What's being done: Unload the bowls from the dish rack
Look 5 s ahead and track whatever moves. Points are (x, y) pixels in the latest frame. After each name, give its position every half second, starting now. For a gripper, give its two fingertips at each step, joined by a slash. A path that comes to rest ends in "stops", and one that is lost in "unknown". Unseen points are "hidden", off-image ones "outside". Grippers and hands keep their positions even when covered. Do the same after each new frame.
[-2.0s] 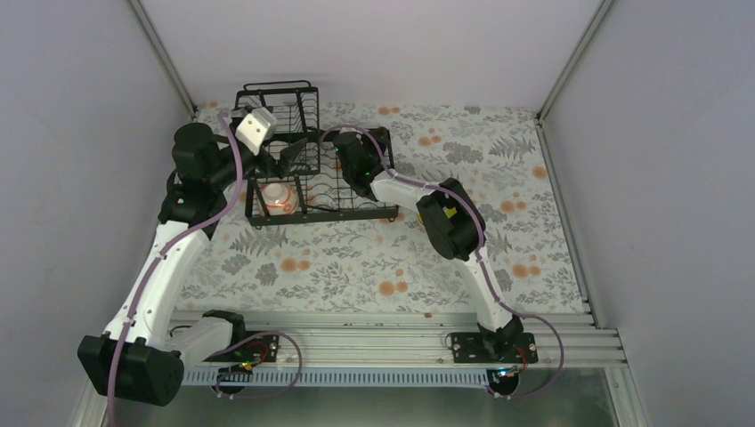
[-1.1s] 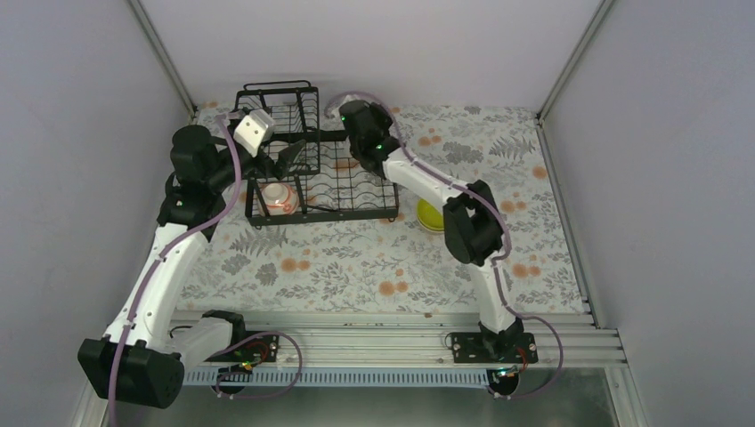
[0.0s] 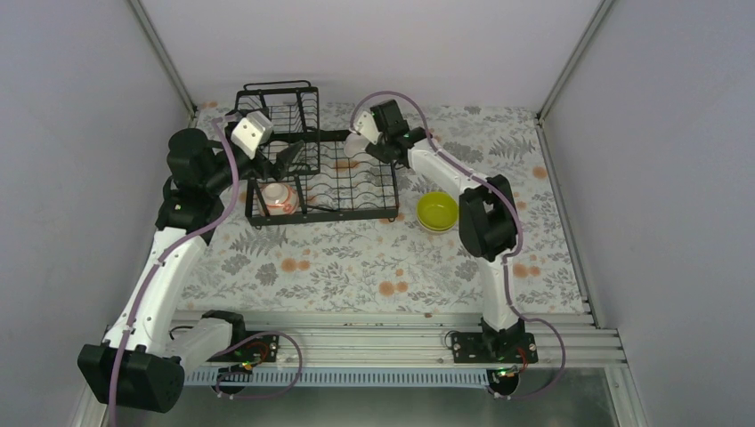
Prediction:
white bowl: (362, 145) (362, 145) (362, 146) (364, 148) (365, 133) (369, 123) (412, 132) (444, 204) stops
robot's right gripper: (375, 147)/(386, 129) (367, 149)/(375, 136) (374, 140)/(376, 137) (377, 145)/(378, 144) (376, 135)/(377, 135) (385, 115)/(386, 115) (439, 111)/(439, 111) (461, 197)/(462, 196) (453, 198)/(453, 197) (453, 199)/(454, 199) (455, 204)/(461, 197)

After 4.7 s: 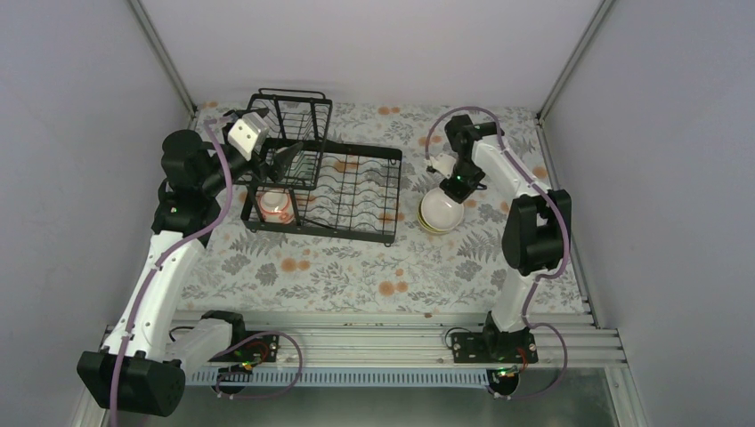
black wire dish rack: (314, 173) (314, 173) (314, 173) (314, 173) (314, 173) (314, 173) (314, 173) (314, 173) (315, 174) (322, 175) (329, 177)
robot's left gripper: (267, 110)/(300, 144) (267, 111)/(300, 144) (267, 111)/(300, 145) (230, 58)/(275, 90) (244, 98)/(279, 121) (240, 106)/(272, 122) (230, 115)/(261, 126) (242, 132)/(266, 141) (248, 131)/(269, 136) (251, 130)/(267, 132) (261, 129)/(271, 128)
robot's right gripper: (456, 200)/(456, 199) (451, 204)/(465, 189) (430, 178)/(445, 162) (383, 182)/(396, 168) (382, 175)/(396, 161) (388, 177)/(403, 163) (390, 179)/(404, 165) (391, 179)/(406, 165) (392, 178)/(407, 164) (395, 178)/(410, 164) (398, 178)/(413, 164)

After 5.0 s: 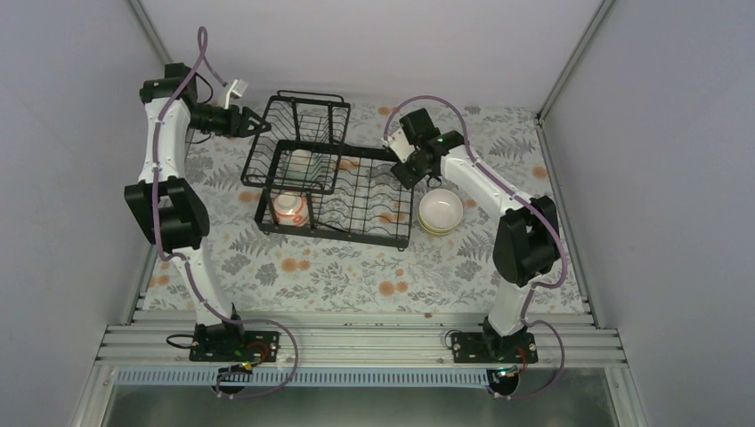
black wire dish rack: (329, 177) (330, 177) (330, 176) (327, 174) (322, 172) (317, 170) (315, 170) (314, 172) (315, 177) stops
pale green bowl: (304, 166) (306, 166) (306, 165) (302, 163) (307, 163) (312, 163) (333, 168) (367, 178) (370, 180) stops
orange patterned bowl: (290, 209) (291, 209) (291, 207) (288, 205) (295, 207) (303, 208) (329, 214) (371, 224) (374, 225) stops
robot's left gripper: (262, 129)/(271, 128) (267, 132)/(273, 130) (266, 129)/(273, 127) (261, 126)/(269, 123) (255, 117)/(264, 115) (254, 113)/(263, 111) (254, 113)/(263, 111) (251, 121)/(258, 118) (253, 131)/(260, 129) (249, 129)/(265, 132) (220, 99)/(248, 113)
robot's right gripper: (398, 178)/(413, 164) (400, 179)/(415, 165) (401, 178)/(416, 164) (390, 173)/(405, 160) (373, 182)/(387, 170) (367, 186)/(382, 176) (371, 186)/(387, 175) (374, 192)/(390, 181) (376, 189)/(393, 178) (376, 168)/(395, 153) (371, 179)/(390, 164)

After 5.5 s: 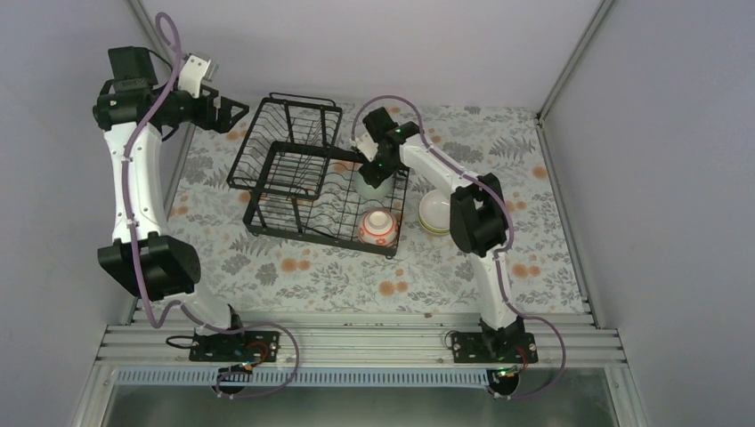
pale green bowl: (374, 183) (373, 182) (373, 183) (385, 172) (407, 142) (417, 119) (412, 108) (405, 104) (397, 97) (392, 95) (391, 93)
robot's left gripper: (218, 93)/(248, 109) (240, 93)/(268, 112) (255, 95)/(281, 117) (292, 83)/(314, 110) (336, 90)/(349, 112) (384, 108)/(388, 127) (393, 113)/(395, 129) (403, 104)/(400, 120) (404, 107)/(402, 119) stops
robot's right gripper: (367, 182)/(381, 169) (367, 179)/(381, 167) (368, 176)/(378, 167) (382, 178)/(392, 169) (421, 134)/(434, 127) (424, 114)/(437, 107) (421, 107)/(434, 99) (412, 106)/(424, 98) (404, 105)/(415, 97) (399, 108)/(410, 100) (399, 108)/(410, 99)

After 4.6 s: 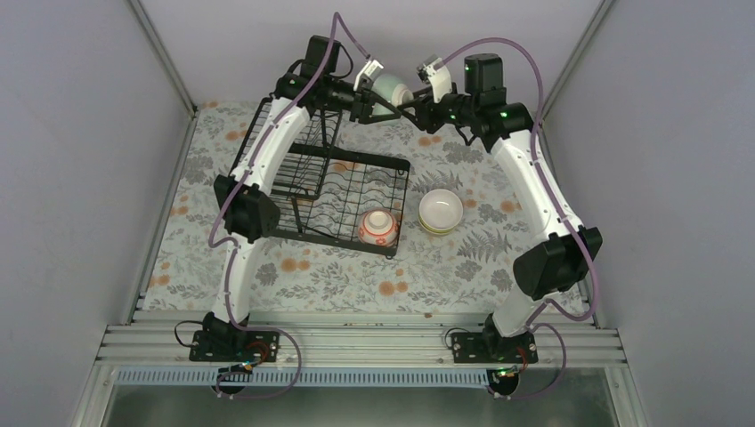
pale green bowl: (392, 94) (390, 93) (388, 100) (391, 100) (398, 95) (414, 104) (443, 140) (449, 173) (439, 189) hidden hidden
robot's left gripper: (402, 109)/(401, 115) (399, 110)/(399, 113) (398, 111)/(398, 114) (396, 110)/(395, 112) (395, 109)/(395, 110) (404, 108)/(404, 109) (449, 149)/(450, 151) (450, 185)/(451, 188) (445, 217)/(445, 219) (448, 221)/(448, 223) (443, 216)/(445, 229)
robot's right gripper: (399, 109)/(410, 100) (399, 108)/(410, 99) (397, 110)/(414, 96) (400, 109)/(414, 98) (398, 116)/(413, 103) (423, 130)/(444, 115) (494, 137)/(529, 126) (521, 145)/(563, 139) (516, 148)/(561, 142) stops

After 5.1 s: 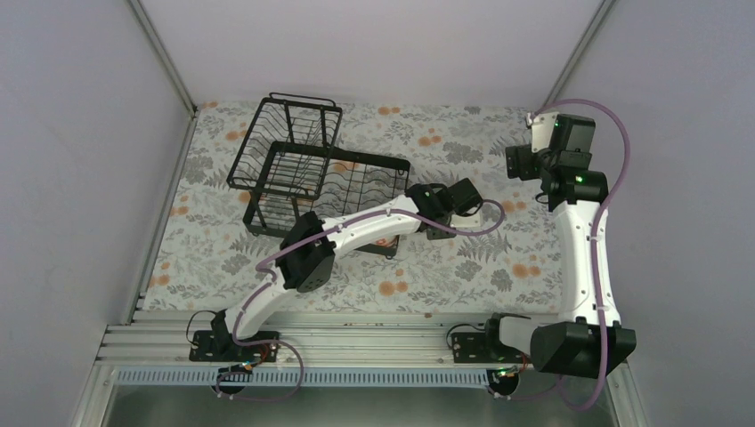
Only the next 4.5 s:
robot's left gripper: (442, 209)/(444, 229) (438, 172)/(442, 202) (420, 139)/(430, 170) (395, 115)/(410, 145) (390, 113)/(407, 145) (389, 110)/(407, 144) (334, 75)/(364, 112) (316, 84)/(347, 118) stops
robot's right gripper: (512, 153)/(556, 146) (499, 169)/(537, 161) (476, 202)/(500, 192) (461, 206)/(462, 205) (451, 213)/(452, 212) (447, 207)/(453, 204) (402, 219)/(415, 204) (373, 225)/(387, 203) (372, 227)/(386, 205) (372, 230)/(383, 213)

